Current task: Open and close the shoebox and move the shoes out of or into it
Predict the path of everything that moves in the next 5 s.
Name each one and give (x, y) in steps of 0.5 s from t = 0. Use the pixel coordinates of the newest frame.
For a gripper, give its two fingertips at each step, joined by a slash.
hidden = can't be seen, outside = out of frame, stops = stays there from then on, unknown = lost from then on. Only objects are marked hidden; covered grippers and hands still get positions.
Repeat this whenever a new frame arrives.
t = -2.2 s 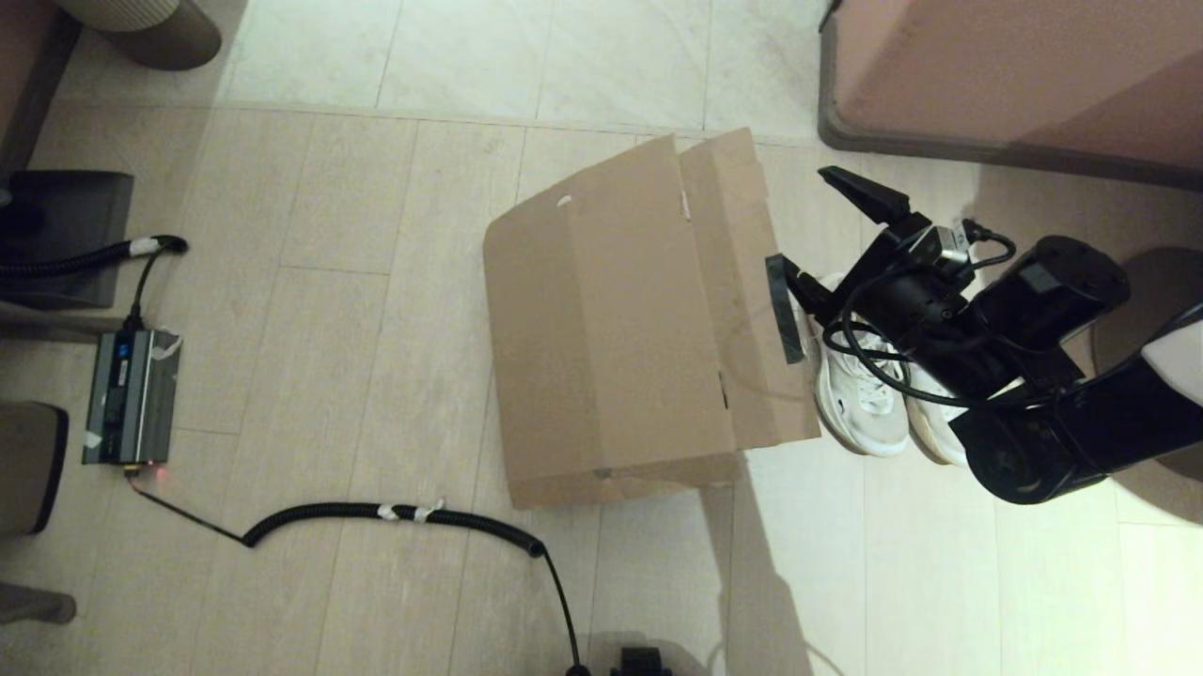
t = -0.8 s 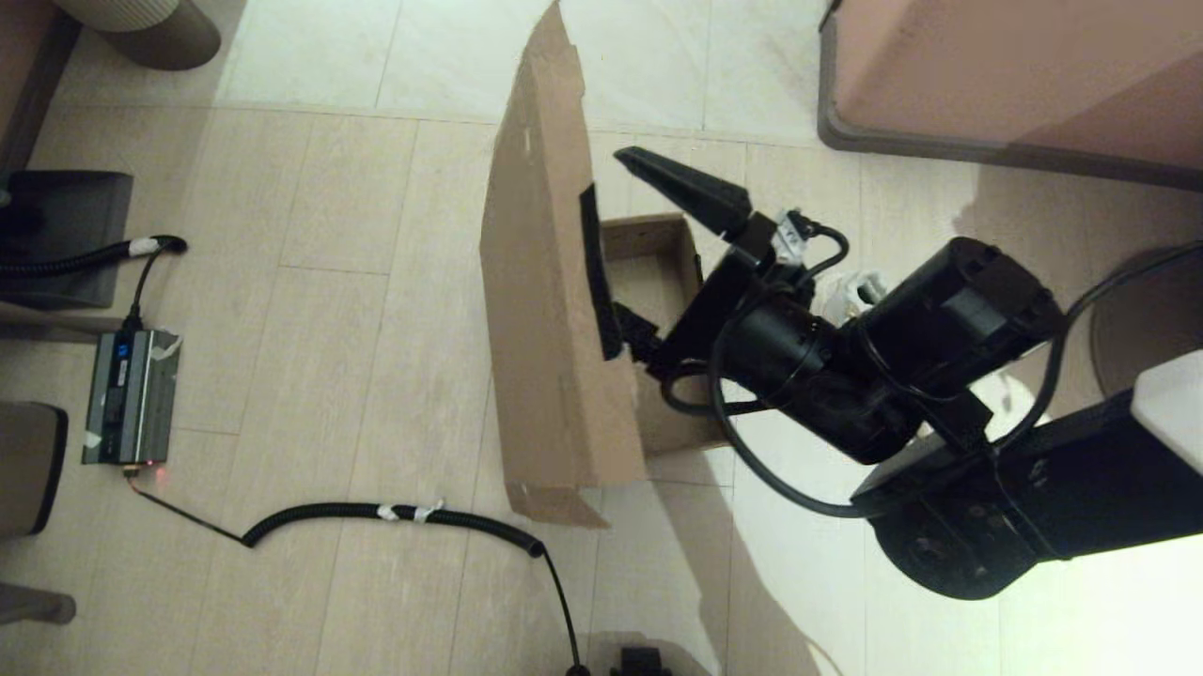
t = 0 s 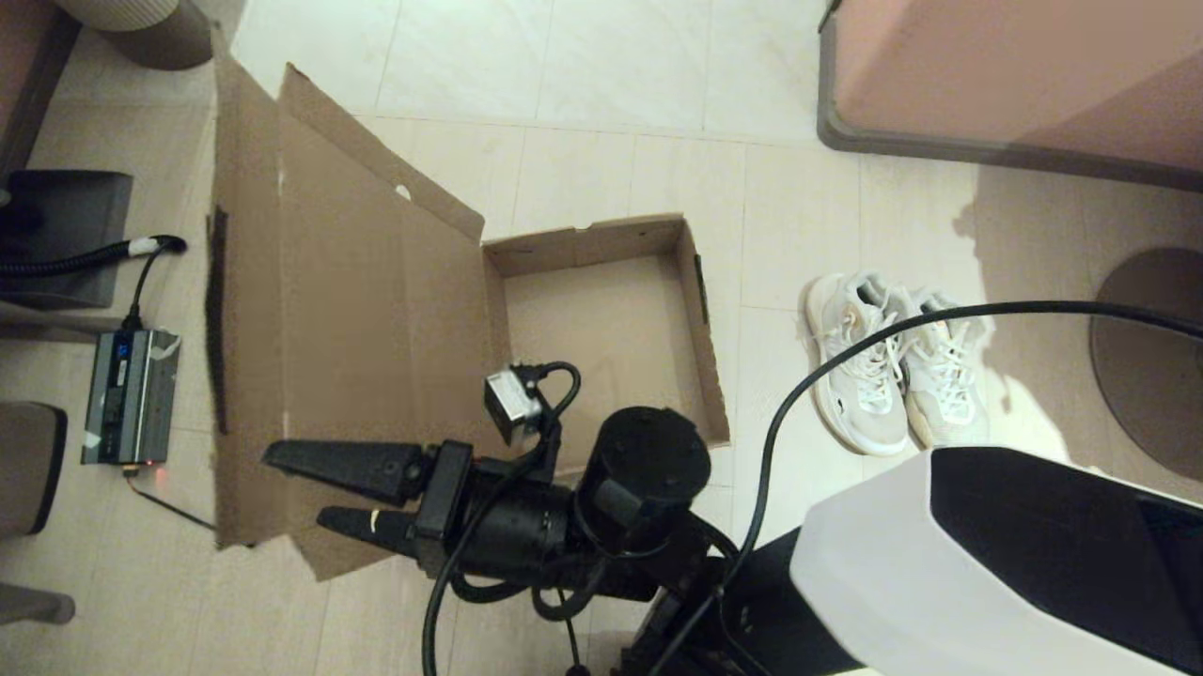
brown cardboard shoebox: (457, 327) (494, 355) (511, 368) (511, 368) (511, 368) (513, 368) (517, 368) (540, 372) (575, 379) (595, 383) (596, 383)
robot's right gripper: (276, 450)/(328, 513) (418, 414)/(467, 441) (600, 336)/(660, 333) (639, 325)/(707, 314) (661, 323)/(731, 313) (667, 331)/(734, 322) (695, 332)/(713, 330) (738, 341)/(741, 340) (797, 361)/(800, 361) (793, 378)/(814, 376) (801, 351)/(860, 349)

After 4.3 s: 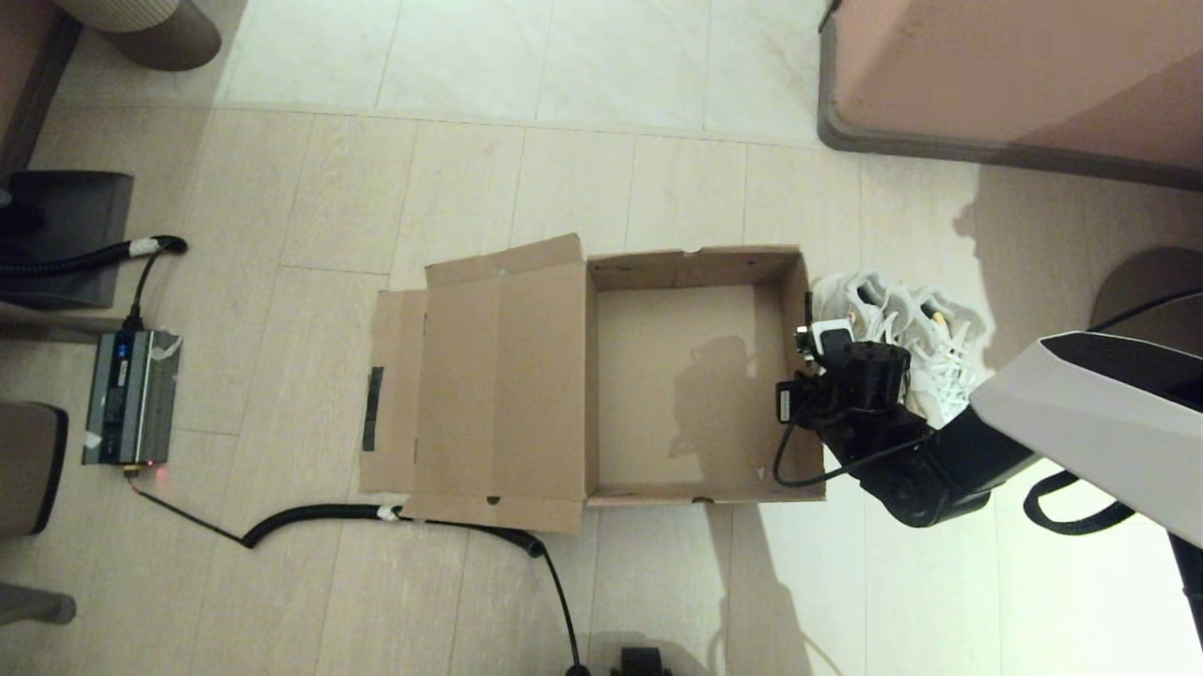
white sneaker: (857, 364) (857, 364) (857, 364) (858, 365) (861, 366) (861, 365) (868, 356) (911, 313) (915, 288) (890, 280) (823, 309)
white sneaker: (944, 374) (944, 374) (944, 374) (943, 374) (941, 375) (933, 378) (939, 374) (993, 333) (1008, 313) (993, 311) (918, 336)
robot's right gripper: (802, 373)/(805, 373) (786, 382)/(828, 378) (854, 313)/(926, 313) (885, 283)/(961, 283) (876, 308)/(949, 309) (882, 313)/(929, 313) (912, 308)/(933, 308) (976, 265)/(997, 265) (1031, 207)/(1055, 211) (958, 204)/(980, 210) (851, 238)/(872, 243)

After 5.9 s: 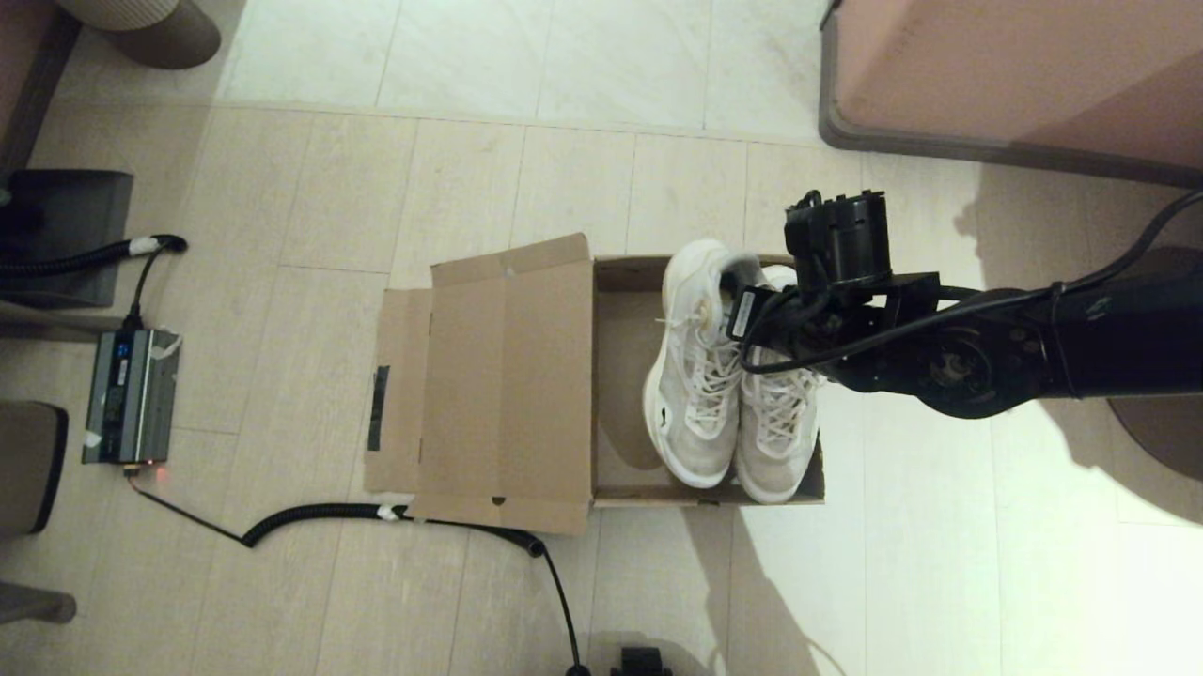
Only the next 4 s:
white sneaker: (697, 362) (689, 364) (681, 366) (679, 369) (677, 377) stops
white sneaker: (778, 383) (767, 385) (755, 386) stops
robot's right gripper: (748, 307)/(765, 311) (724, 319)/(741, 323) (719, 314)/(735, 318) (717, 320)/(732, 323) (704, 315)/(756, 324) (769, 271)/(813, 279) outside outside outside

